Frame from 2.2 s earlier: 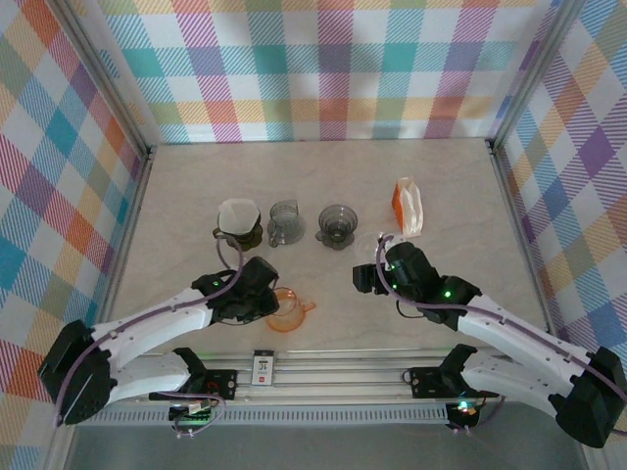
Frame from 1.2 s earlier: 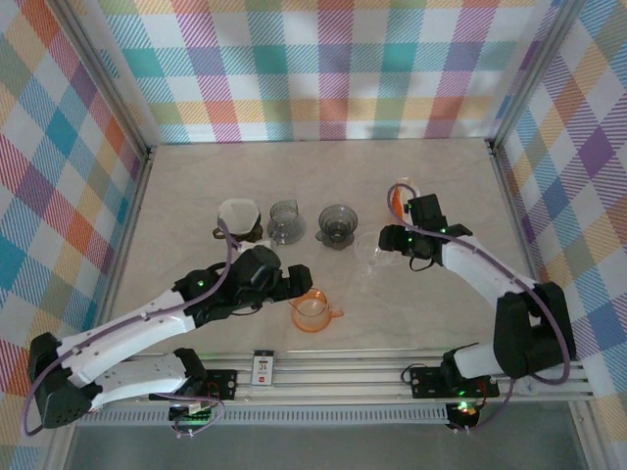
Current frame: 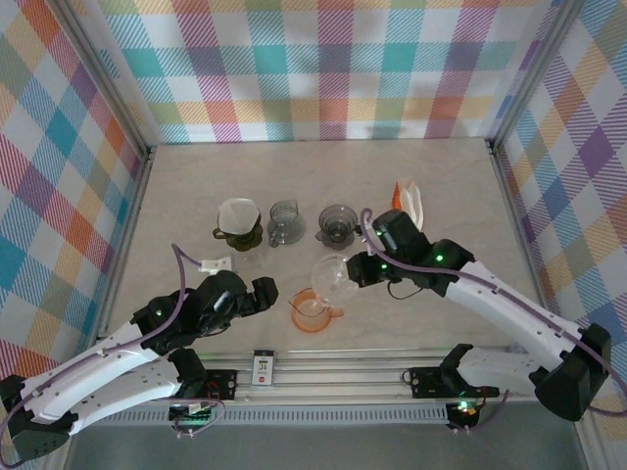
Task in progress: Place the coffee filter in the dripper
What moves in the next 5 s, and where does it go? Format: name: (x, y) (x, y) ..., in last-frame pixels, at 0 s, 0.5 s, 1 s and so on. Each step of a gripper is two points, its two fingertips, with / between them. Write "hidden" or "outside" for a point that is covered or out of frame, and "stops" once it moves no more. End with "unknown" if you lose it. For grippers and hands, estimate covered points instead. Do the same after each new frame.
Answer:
clear dripper: (335, 280) (310, 295) stops
white paper coffee filter: (409, 208) (409, 208) (409, 208) (409, 208) (409, 208) (409, 208) (409, 208) (409, 208) (409, 208) (407, 208) (396, 213)
robot's right gripper: (349, 269)/(351, 268) (321, 283)/(324, 282) (314, 283)/(329, 279) (327, 259)/(355, 251) (389, 212)/(403, 212) (394, 203)/(403, 204) (397, 204)/(406, 204) (398, 204)/(406, 204) (400, 202)/(406, 202) (403, 200)/(404, 200) (407, 201)/(408, 201)

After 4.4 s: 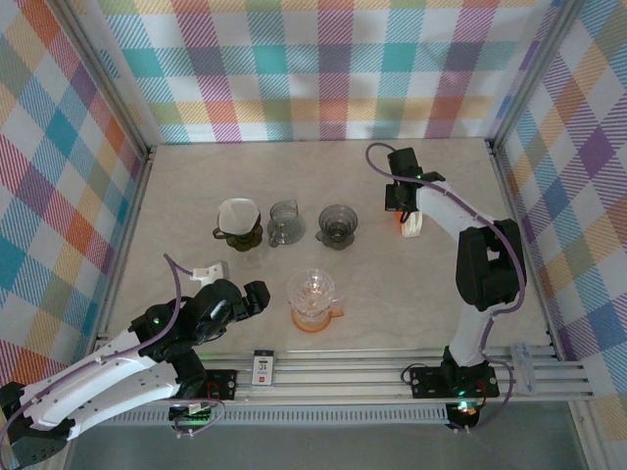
white paper coffee filter: (409, 208) (399, 212) (388, 216) (368, 234) (335, 271) (324, 280) (319, 283) (314, 287) (312, 289) stops
robot's left gripper: (230, 301)/(263, 290) (230, 301)/(262, 289) (230, 301)/(263, 289) (230, 301)/(263, 290) (230, 301)/(263, 289) (229, 301)/(261, 289) (228, 302)/(261, 291) (229, 302)/(261, 291) (229, 302)/(262, 291) (235, 294)/(267, 284) (268, 283)/(286, 280)
robot's right gripper: (403, 201)/(404, 201) (405, 200)/(405, 200) (405, 206)/(405, 206) (376, 235)/(376, 235) (338, 268)/(338, 268) (319, 274)/(320, 274) (306, 282)/(306, 282) (303, 290)/(304, 288) (298, 293)/(310, 281) (303, 282)/(325, 264) (321, 269)/(336, 261)

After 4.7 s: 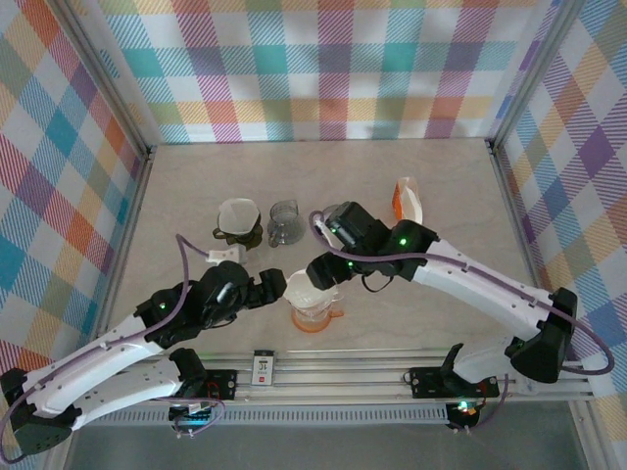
robot's left gripper: (249, 286)/(281, 278) (274, 282)/(285, 280) (279, 284)/(288, 282) (279, 284)/(288, 282) (276, 285)/(296, 282) (283, 291)/(295, 290) (283, 291)/(295, 290) (283, 291)/(295, 290) (282, 291)/(295, 290) (276, 289)/(294, 287) (273, 290)/(291, 287)
robot's right gripper: (314, 273)/(337, 258) (323, 271)/(332, 266) (318, 277)/(335, 265) (310, 290)/(332, 273) (316, 295)/(338, 277) (316, 291)/(340, 274) (310, 288)/(335, 272) (309, 292)/(334, 275) (310, 293)/(335, 276) (311, 294)/(335, 277) (310, 285)/(339, 267)

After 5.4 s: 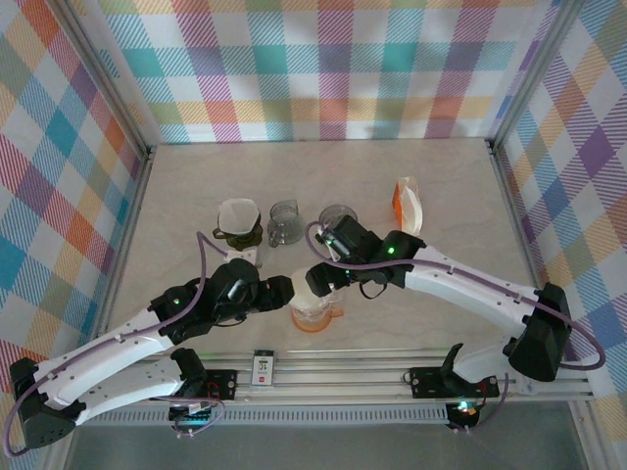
robot's left gripper: (270, 290)/(291, 287) (272, 291)/(289, 288) (260, 285)/(286, 279) (247, 288)/(277, 279) (239, 294)/(269, 284) (238, 301)/(269, 290) (235, 304)/(265, 293) (231, 303)/(261, 292) (227, 303)/(256, 292) stops
robot's right gripper: (314, 280)/(345, 263) (320, 286)/(350, 270) (322, 274)/(355, 258) (335, 267)/(370, 253) (356, 267)/(387, 262) (311, 226)/(334, 220) (286, 202)/(303, 196) (289, 206)/(301, 202) (292, 203)/(296, 202) (288, 205)/(297, 202) (290, 206)/(292, 206)

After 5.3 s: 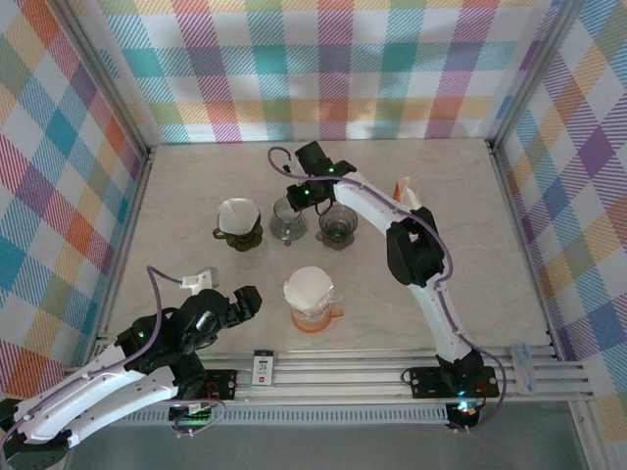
grey glass carafe: (288, 220) (320, 244) (351, 269) (383, 293) (377, 293) (371, 293) stops
robot's right gripper: (291, 202)/(293, 201) (311, 171)/(312, 170) (380, 219)/(382, 219) (392, 273)/(394, 273) (382, 275)/(385, 274) (375, 274)/(395, 272) (355, 306)/(376, 298) (334, 343)/(353, 328) (317, 342)/(337, 328) (317, 339)/(337, 327) (308, 329)/(328, 317)

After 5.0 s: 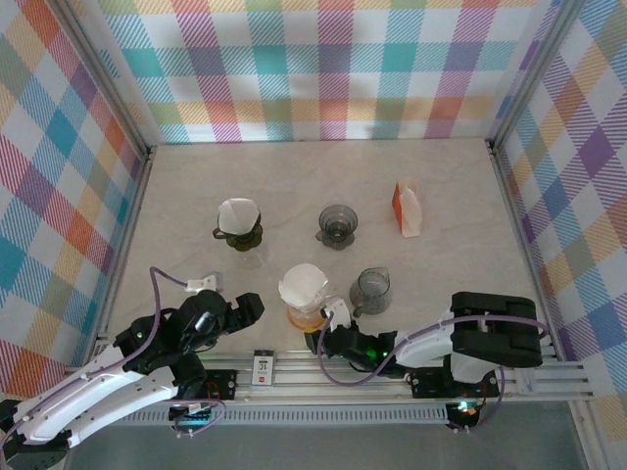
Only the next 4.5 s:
orange glass carafe: (308, 309) (300, 286) (292, 258) (290, 250) stops
clear dripper: (306, 290) (298, 265) (290, 237) (288, 228) stops
white paper coffee filter: (303, 285) (295, 260) (287, 231) (285, 222) stops
grey glass carafe: (370, 293) (370, 293) (370, 293) (370, 293) (370, 293) (369, 293) (363, 296) (343, 305) (338, 306) (338, 306)
robot's left gripper: (232, 313)/(259, 302) (233, 317)/(259, 306) (233, 319)/(258, 307) (235, 321)/(262, 309) (242, 310)/(273, 300) (243, 306)/(275, 297) (242, 304)/(273, 295) (240, 305)/(272, 296) stops
robot's right gripper: (308, 328)/(328, 317) (299, 302)/(320, 294) (290, 268)/(309, 263) (282, 276)/(303, 270) (329, 272)/(356, 267) (377, 277)/(399, 281) (376, 286)/(382, 286) (347, 292)/(354, 290) (350, 245)/(371, 246) (344, 222)/(362, 226)

